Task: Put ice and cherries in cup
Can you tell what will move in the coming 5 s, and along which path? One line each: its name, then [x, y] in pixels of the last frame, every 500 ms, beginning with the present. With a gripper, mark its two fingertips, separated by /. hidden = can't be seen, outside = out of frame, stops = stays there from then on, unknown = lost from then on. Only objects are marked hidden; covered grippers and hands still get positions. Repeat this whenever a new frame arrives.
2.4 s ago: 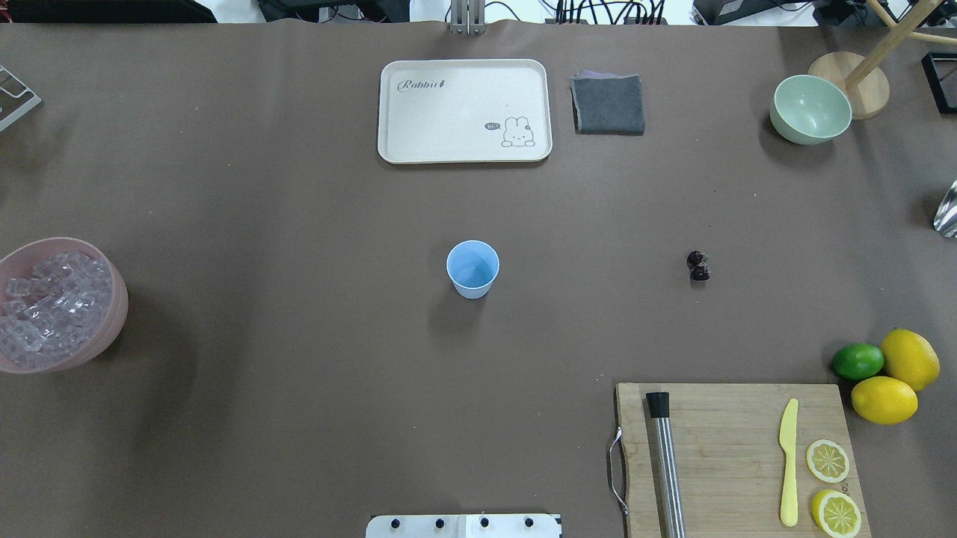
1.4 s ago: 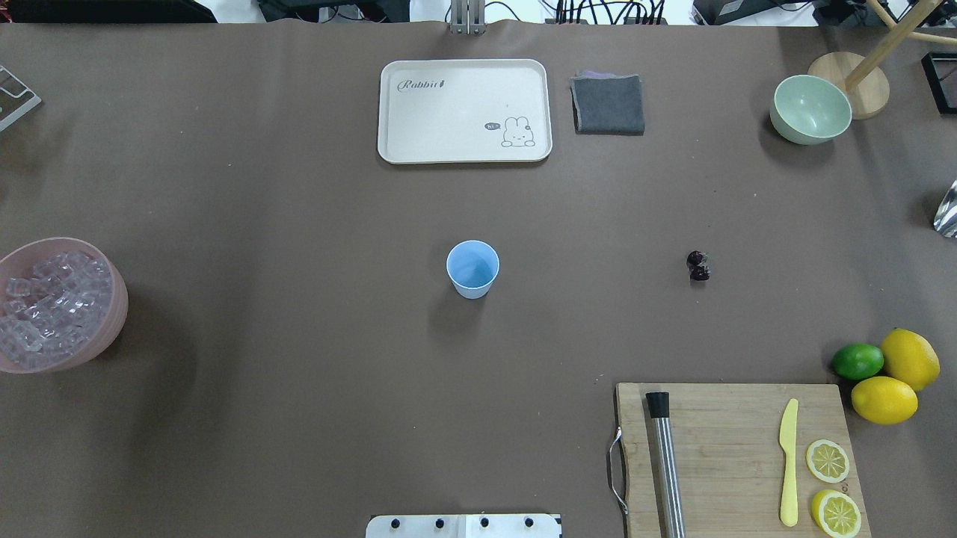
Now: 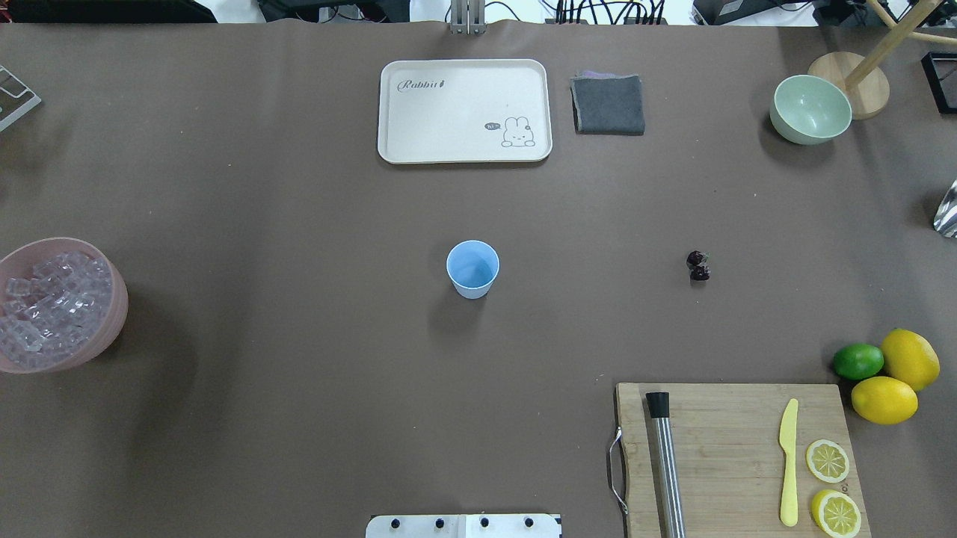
robot's left gripper: outside outside outside [17, 206]/[61, 236] [52, 251]/[89, 282] [65, 265]/[91, 287] [73, 268]/[97, 289] [82, 274]/[105, 295] [89, 273]/[112, 294] [92, 275]/[112, 294] [95, 280]/[109, 293]

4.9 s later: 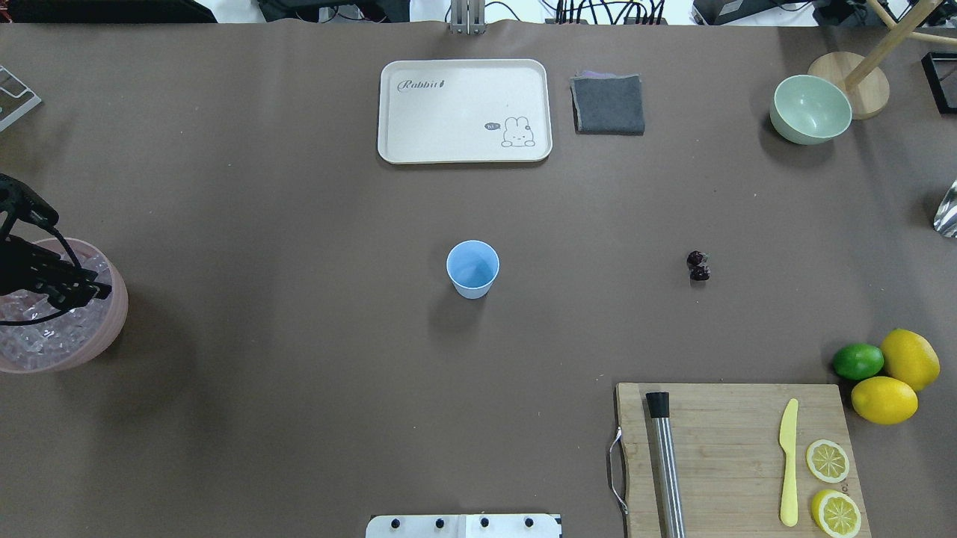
robot's left gripper: [94, 279]/[109, 293] [94, 281]/[108, 294] [97, 287]/[102, 292] [94, 292]/[96, 293] [57, 286]/[81, 306] [34, 285]/[72, 313] [43, 288]/[76, 313] [50, 286]/[83, 310] [60, 291]/[83, 309] [59, 295]/[82, 313] [62, 299]/[84, 316]

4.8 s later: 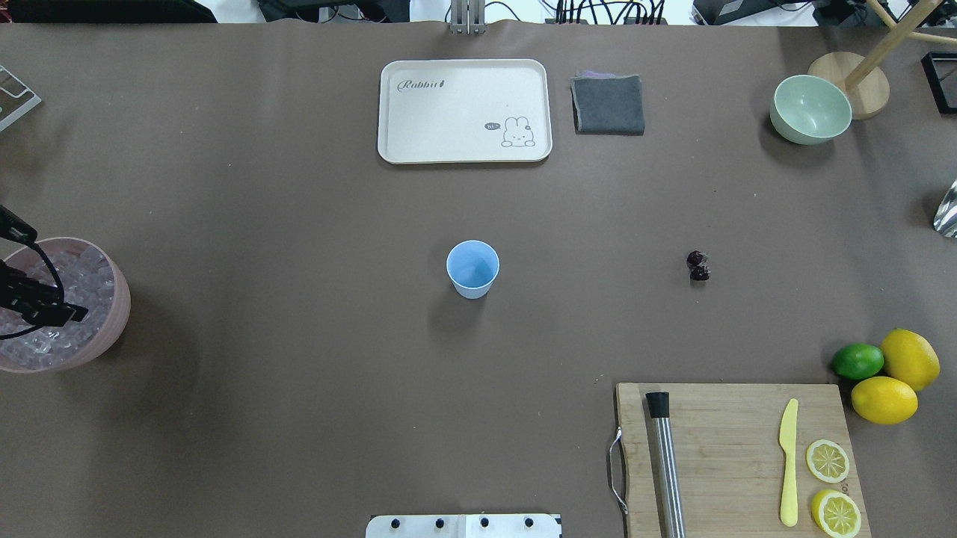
clear ice cube: [78, 312] [78, 312] [77, 312] [66, 307] [63, 282] [173, 187] [357, 202] [446, 275] [467, 275] stops
robot's left gripper: [61, 297]/[84, 315] [65, 301]/[84, 316] [72, 305]/[80, 312] [55, 305]/[64, 313] [61, 266]/[70, 273] [171, 186]/[181, 193] [360, 206]/[371, 211] [443, 272]/[455, 277] [453, 266]/[466, 270] [464, 255]/[477, 259] [443, 251]/[485, 263]

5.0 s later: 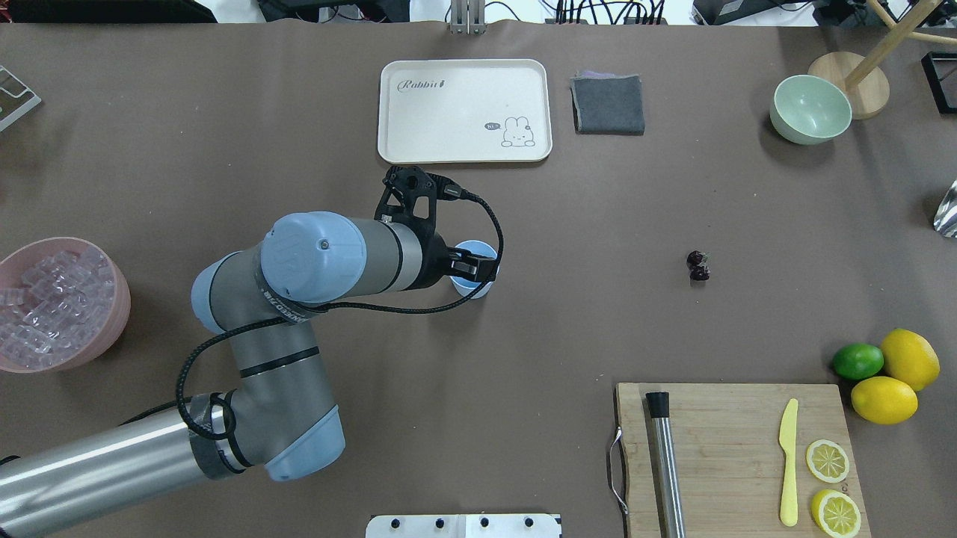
robot's left gripper: [439, 250]/[483, 263] [291, 219]/[351, 233] [101, 211]/[162, 235] [24, 249]/[74, 280] [24, 268]/[62, 307] [44, 263]/[80, 300] [36, 274]/[73, 309] [7, 289]/[52, 316] outside/[33, 316] outside/[45, 321] [9, 312]/[61, 332]

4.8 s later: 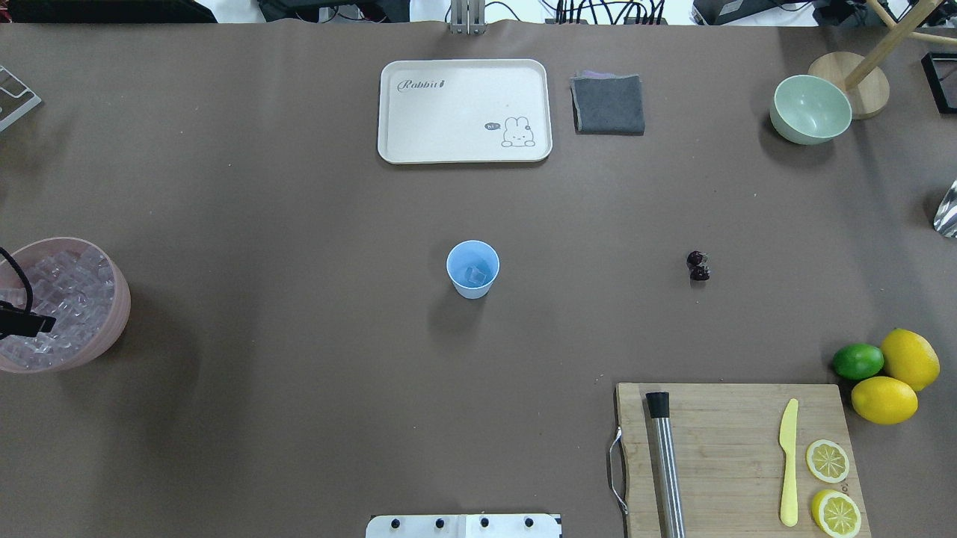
clear ice cube: [54, 341] hidden hidden hidden hidden hidden hidden hidden hidden [35, 332] [102, 249]
robot's left gripper: [2, 307]/[53, 327] [16, 315]/[64, 335] [21, 321]/[63, 338] [15, 323]/[57, 341] [18, 326]/[56, 341] [20, 326]/[57, 342] [21, 327]/[58, 343] [18, 329]/[55, 345] [17, 333]/[46, 345] [7, 320]/[37, 332] [50, 245]/[80, 258]

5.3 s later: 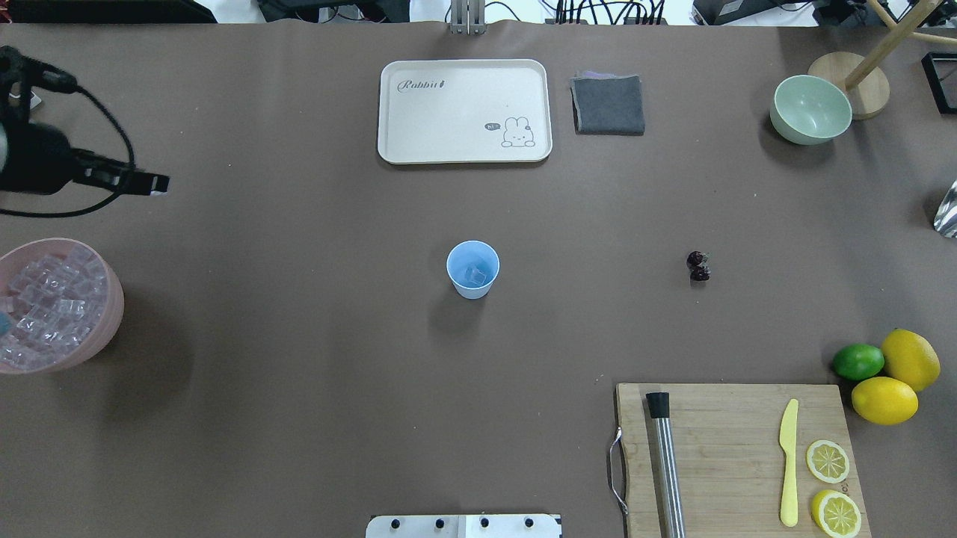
clear ice cube: [160, 187] [288, 203] [411, 218] hidden hidden hidden [471, 272] stops
robot's left gripper: [133, 178]/[162, 189] [321, 173]/[352, 178] [421, 231]/[453, 236] [453, 239]/[484, 244] [464, 248]/[494, 253] [440, 248]/[495, 258] [363, 187]/[422, 199] [249, 90]/[314, 95] [193, 31]/[261, 38] [95, 20]/[167, 28] [44, 17]/[119, 32]
robot's right gripper: outside outside outside outside outside outside [938, 145]/outside [795, 157]/[847, 154] [727, 205]/[780, 200] [698, 236]/[751, 230] [682, 246]/[732, 239]

